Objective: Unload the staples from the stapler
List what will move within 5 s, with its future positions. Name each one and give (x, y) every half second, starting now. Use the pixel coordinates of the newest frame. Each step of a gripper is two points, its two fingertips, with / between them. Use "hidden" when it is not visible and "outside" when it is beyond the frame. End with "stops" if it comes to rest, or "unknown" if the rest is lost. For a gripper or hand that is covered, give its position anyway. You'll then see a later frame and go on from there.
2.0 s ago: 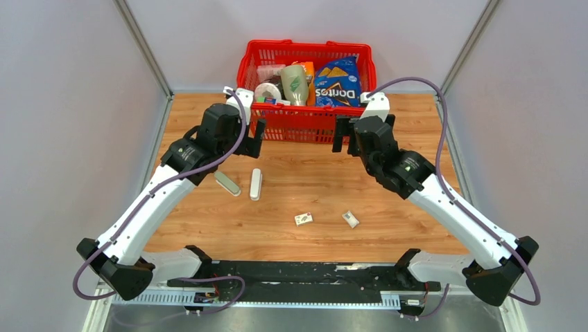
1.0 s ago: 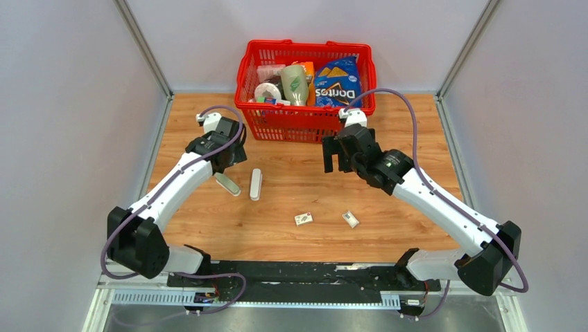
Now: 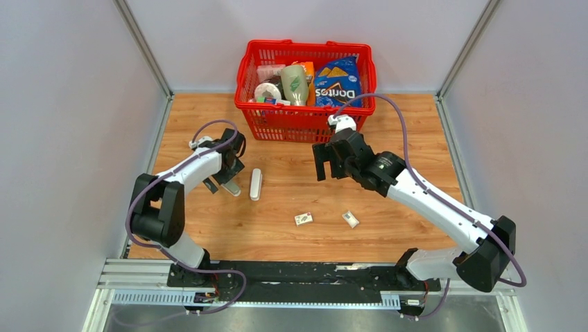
grey-green stapler: (227, 183) (227, 183) (227, 183) (227, 183) (227, 185) (238, 176) (257, 178) (287, 195) (290, 214) (288, 220) (287, 224)
robot's left gripper: (214, 188)/(232, 174) (216, 188)/(231, 175) (217, 185)/(229, 175) (217, 183)/(225, 176) (220, 181)/(222, 178) (231, 167)/(236, 164) (257, 167)/(262, 167) (292, 187)/(295, 190) (296, 206)/(296, 211) (297, 212)/(296, 217) (295, 216)/(294, 222)
robot's right gripper: (319, 168)/(347, 161) (316, 171)/(344, 163) (315, 172)/(343, 164) (313, 174)/(341, 166) (313, 175)/(340, 166) (316, 176)/(344, 167) (320, 177)/(348, 167) (310, 196)/(331, 180) (310, 210)/(322, 190) (302, 221)/(307, 203) (297, 219)/(300, 207)

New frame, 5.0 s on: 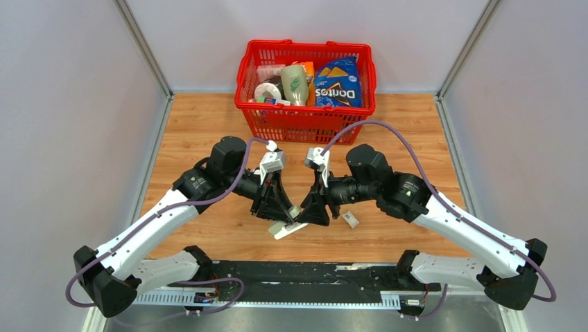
grey-green stapler: (287, 224) (287, 226) (284, 224) (287, 221) (289, 211) (288, 202) (285, 196) (278, 194) (272, 192) (263, 195) (256, 197)
robot's left gripper: (295, 216)/(294, 221) (294, 218)/(293, 224) (291, 212)/(290, 219) (295, 206)/(294, 212) (295, 200)/(295, 207) (291, 188)/(294, 193) (288, 182)/(292, 186) (280, 175)/(285, 178) (271, 174)/(277, 176) (263, 175)/(270, 176) (259, 172)/(266, 173)
robot's right gripper: (298, 219)/(301, 206) (295, 222)/(296, 217) (300, 232)/(301, 228) (304, 234)/(305, 231) (306, 216)/(312, 204) (300, 192)/(300, 192) (292, 193)/(292, 193) (283, 194)/(283, 194) (270, 195)/(270, 195) (262, 199)/(262, 199) (257, 207)/(257, 207)

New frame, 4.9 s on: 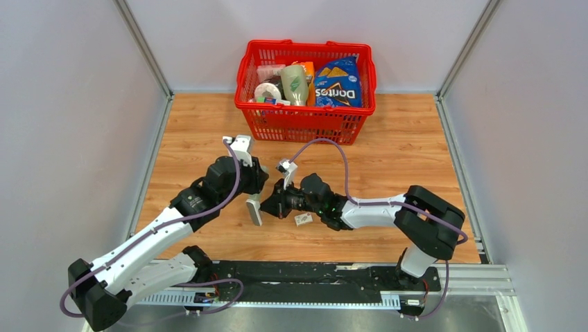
grey-green stapler: (256, 197) (255, 197) (257, 191) (258, 186) (259, 185) (263, 185) (269, 180) (271, 181) (272, 182) (250, 174) (238, 170)
robot's left gripper: (259, 172)/(266, 173) (260, 171)/(266, 172) (262, 169)/(268, 170) (261, 160)/(268, 162) (266, 157)/(272, 159) (270, 160)/(276, 163) (275, 164)/(280, 166) (275, 167)/(280, 169) (278, 169)/(283, 172) (249, 158)/(256, 159) (225, 156)/(232, 155)
robot's right gripper: (258, 207)/(258, 207) (255, 208)/(255, 208) (262, 208)/(262, 208) (287, 201)/(287, 201) (270, 227)/(270, 227) (255, 223)/(255, 223) (265, 208)/(265, 208) (289, 189)/(289, 189) (310, 181)/(310, 181) (310, 185)/(310, 185) (309, 192)/(309, 192)

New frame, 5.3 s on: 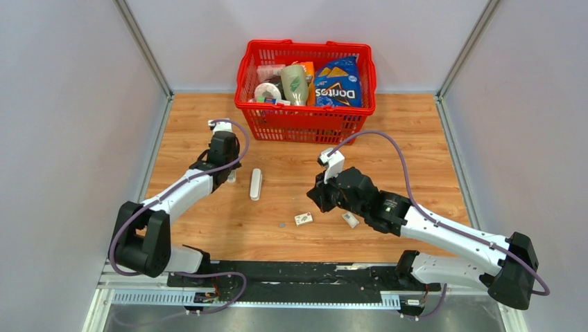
grey-green stapler: (231, 168) (234, 170) (235, 174) stops
robot's left gripper: (226, 158)/(233, 157) (230, 166)/(236, 165) (233, 169)/(239, 168) (235, 165)/(241, 164) (242, 173)/(248, 171) (242, 169)/(248, 167) (234, 165)/(240, 164) (230, 167)/(241, 165) (230, 157)/(244, 155) (248, 170)/(261, 171) (248, 175)/(262, 177)
robot's right gripper: (308, 193)/(308, 193) (307, 195)/(307, 195) (304, 198)/(304, 198) (304, 198)/(304, 198) (305, 199)/(305, 199) (305, 199)/(305, 199) (304, 199)/(305, 199) (302, 202)/(307, 198) stops

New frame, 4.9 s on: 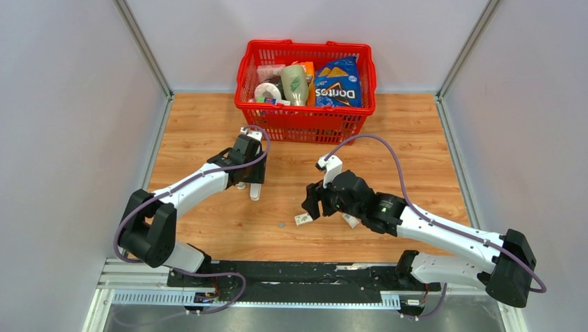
white stapler: (255, 184) (255, 184) (257, 184) (262, 183) (274, 197) (286, 210) (288, 220) (288, 226) (288, 227) (286, 228) (281, 226)
robot's left gripper: (248, 176)/(262, 177) (250, 177)/(264, 179) (254, 177)/(261, 178) (262, 174)/(268, 176) (279, 184)/(284, 187) (291, 201)/(294, 205) (294, 211)/(294, 216) (295, 217)/(295, 223) (294, 218)/(294, 224) (293, 220)/(292, 226) (289, 214)/(289, 221)
robot's right gripper: (303, 205)/(319, 195) (302, 205)/(318, 195) (302, 205)/(317, 196) (301, 206)/(316, 196) (301, 207)/(313, 194) (299, 214)/(305, 202) (302, 216)/(307, 203) (300, 220)/(303, 208) (298, 223)/(300, 213) (295, 224)/(296, 221) (292, 223)/(292, 220)

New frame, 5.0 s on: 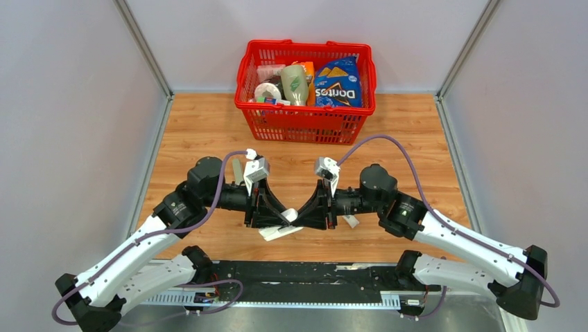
white stapler: (281, 226) (279, 223) (277, 221) (279, 214) (280, 203) (278, 196) (277, 193) (272, 193) (265, 195) (259, 197) (254, 196)
robot's left gripper: (289, 214)/(289, 221) (288, 213)/(289, 220) (288, 198)/(289, 205) (288, 193)/(290, 200) (284, 185)/(288, 192) (281, 177)/(285, 183) (279, 176)/(284, 180) (275, 174)/(280, 177) (268, 171)/(275, 174) (266, 171)/(273, 173) (264, 167)/(270, 169)
robot's right gripper: (292, 223)/(292, 220) (291, 226)/(291, 223) (290, 243)/(290, 241) (296, 234)/(299, 227) (303, 223)/(310, 208) (295, 198)/(295, 198) (283, 188)/(283, 188) (278, 194)/(278, 194) (269, 202)/(269, 202) (261, 207)/(261, 207) (255, 211)/(255, 211)

